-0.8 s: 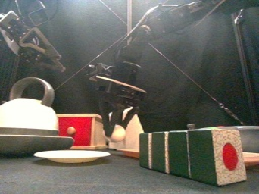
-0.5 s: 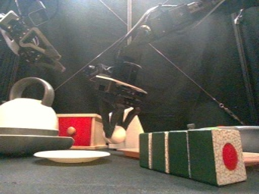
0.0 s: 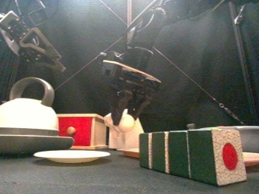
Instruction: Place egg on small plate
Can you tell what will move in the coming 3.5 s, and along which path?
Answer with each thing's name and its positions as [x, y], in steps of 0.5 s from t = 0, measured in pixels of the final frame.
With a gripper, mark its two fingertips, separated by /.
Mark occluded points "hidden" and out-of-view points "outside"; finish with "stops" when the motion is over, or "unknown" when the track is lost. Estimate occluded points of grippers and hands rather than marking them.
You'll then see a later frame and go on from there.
white egg: [124, 123] [106, 114] [95, 120] [86, 132] [73, 142] [64, 143] [77, 143] [78, 143]
right gripper: [116, 125]/[132, 121] [96, 113]/[115, 119] [81, 115]/[107, 128] [72, 121]/[101, 137] [65, 126]/[97, 144] [58, 122]/[98, 145] [50, 117]/[92, 141] [49, 120]/[92, 145]

